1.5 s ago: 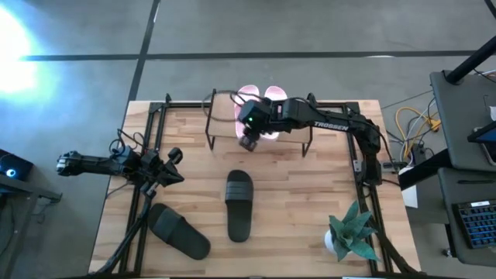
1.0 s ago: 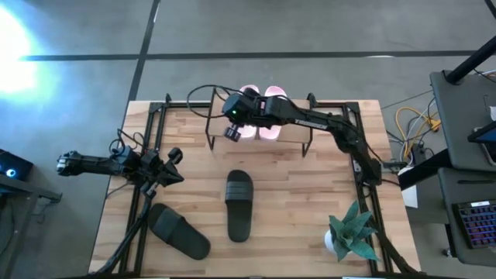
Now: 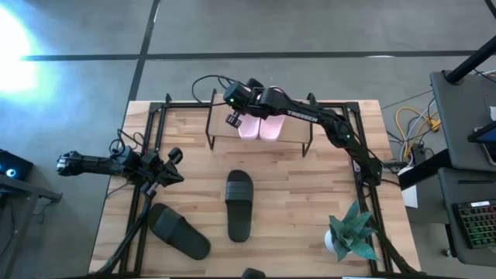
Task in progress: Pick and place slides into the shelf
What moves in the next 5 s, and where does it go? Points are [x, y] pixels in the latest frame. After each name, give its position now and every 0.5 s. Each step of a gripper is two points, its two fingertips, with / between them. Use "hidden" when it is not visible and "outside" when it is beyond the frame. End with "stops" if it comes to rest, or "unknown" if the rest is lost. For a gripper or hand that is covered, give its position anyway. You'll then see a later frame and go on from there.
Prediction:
black slide: [239, 205] [239, 205] [239, 205] [239, 205] [239, 205] [239, 205] [239, 205] [239, 205] [249, 192] [258, 178] [265, 174]
robot's right gripper: [237, 102]/[237, 102] [221, 93]/[221, 93] [218, 107]/[218, 107] [215, 117]/[215, 116] [238, 164]/[238, 163] [254, 191]/[254, 181] [241, 211]/[240, 200] [240, 200]/[240, 190] [243, 185]/[244, 183] [261, 163]/[261, 163] [276, 159]/[276, 159]

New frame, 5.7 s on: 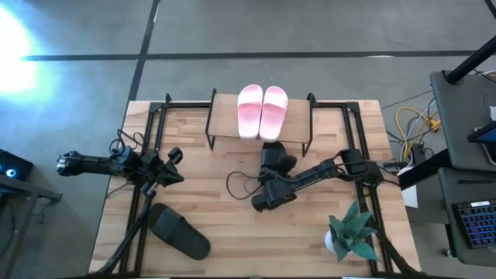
robot's left gripper: [182, 180]/[182, 180] [182, 180]/[182, 180] [182, 179]/[182, 179] [151, 164]/[151, 164] [163, 149]/[163, 149] [188, 162]/[188, 162] [200, 194]/[200, 194] [218, 219]/[218, 219] [196, 228]/[196, 228] [183, 235]/[183, 235] [175, 234]/[175, 234]
robot's right gripper: [279, 167]/[281, 161] [250, 194]/[253, 185] [228, 194]/[233, 184] [231, 194]/[237, 185] [245, 190]/[251, 182] [270, 185]/[278, 179] [245, 228]/[247, 218] [292, 201]/[293, 193] [311, 187]/[311, 181] [313, 185]/[314, 180] [326, 172]/[325, 168]

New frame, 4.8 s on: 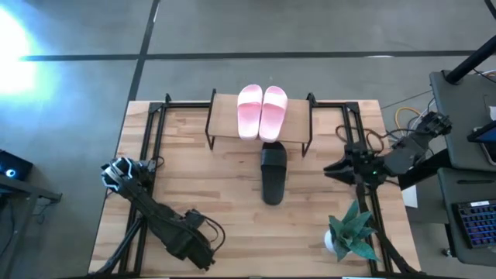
black slide: [178, 231] [178, 231] [178, 231] [180, 230] [183, 229] [188, 225] [209, 209] [229, 194] [241, 185] stops
robot's left gripper: [179, 235]/[179, 235] [173, 231]/[174, 232] [169, 228]/[178, 235] [171, 223]/[179, 231] [164, 220]/[169, 225] [188, 214]/[189, 214] [227, 185]/[227, 185] [247, 173]/[247, 173] [245, 171]/[246, 178] [235, 192]/[238, 202] [224, 230]/[226, 240]
robot's right gripper: [323, 175]/[323, 171] [324, 174]/[324, 170] [324, 174]/[324, 170] [324, 173]/[324, 170] [324, 172]/[324, 169] [324, 169]/[325, 166] [324, 169]/[325, 166] [320, 173]/[321, 170] [316, 180]/[317, 177] [315, 182]/[317, 179] [296, 201]/[296, 198]

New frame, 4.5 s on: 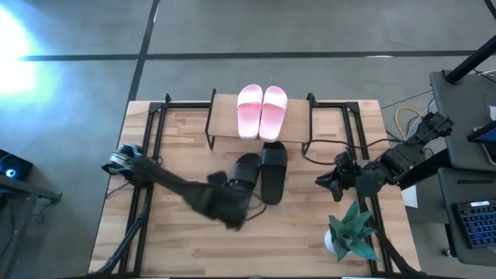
black slide: [274, 173] [274, 173] [274, 173] [274, 173] [274, 173] [274, 173] [274, 173] [274, 173] [273, 162] [273, 146] [273, 140]
black slide: [243, 186] [243, 186] [243, 186] [245, 174] [246, 160] [247, 148] stops
robot's left gripper: [235, 192]/[238, 202] [224, 230]/[226, 240] [233, 244]/[233, 244] [242, 220]/[242, 220] [256, 186]/[256, 186] [258, 199]/[258, 199] [232, 231]/[232, 231] [225, 237]/[225, 237] [224, 237]/[224, 237] [220, 232]/[220, 232] [222, 226]/[222, 226]
robot's right gripper: [315, 182]/[317, 179] [296, 201]/[296, 198] [295, 206]/[295, 204] [295, 206]/[295, 204] [292, 207]/[293, 205] [294, 206]/[294, 205] [292, 208]/[292, 208] [277, 217]/[277, 217] [269, 199]/[269, 199] [268, 170]/[268, 170] [269, 160]/[269, 160]

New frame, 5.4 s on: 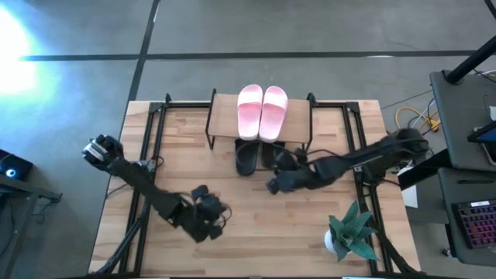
robot's left gripper: [228, 210]/[228, 210] [237, 181]/[237, 181] [243, 176]/[243, 176] [250, 176]/[250, 176] [251, 168]/[251, 168] [252, 179]/[252, 179] [208, 153]/[208, 153] [193, 135]/[193, 135] [200, 124]/[200, 124] [211, 126]/[211, 126] [208, 135]/[208, 135]
robot's right gripper: [270, 165]/[270, 165] [284, 172]/[284, 172] [283, 174]/[283, 174] [285, 172]/[285, 172] [285, 172]/[285, 172] [285, 179]/[285, 179] [292, 164]/[292, 164] [299, 148]/[299, 148] [297, 154]/[297, 154] [299, 152]/[299, 152] [301, 152]/[301, 152]

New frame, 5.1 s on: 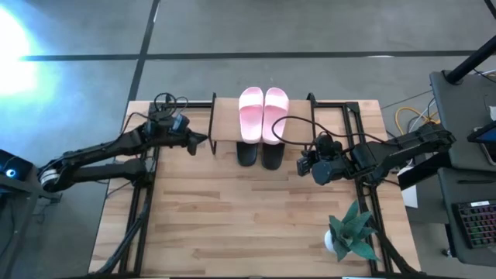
robot's left gripper: [207, 135]/[207, 135] [206, 133]/[206, 133] [213, 136]/[213, 136] [203, 136]/[203, 136] [196, 133]/[196, 133] [197, 135]/[197, 135] [198, 135]/[198, 135] [199, 136]/[199, 136] [195, 134]/[195, 134] [182, 140]/[182, 140] [183, 146]/[183, 146]
robot's right gripper: [301, 152]/[301, 152] [304, 151]/[304, 151] [306, 151]/[306, 151] [317, 148]/[317, 148] [330, 144]/[330, 144] [322, 133]/[322, 133] [312, 136]/[312, 136] [311, 143]/[311, 143] [311, 148]/[311, 148] [306, 153]/[306, 153] [308, 161]/[308, 161]

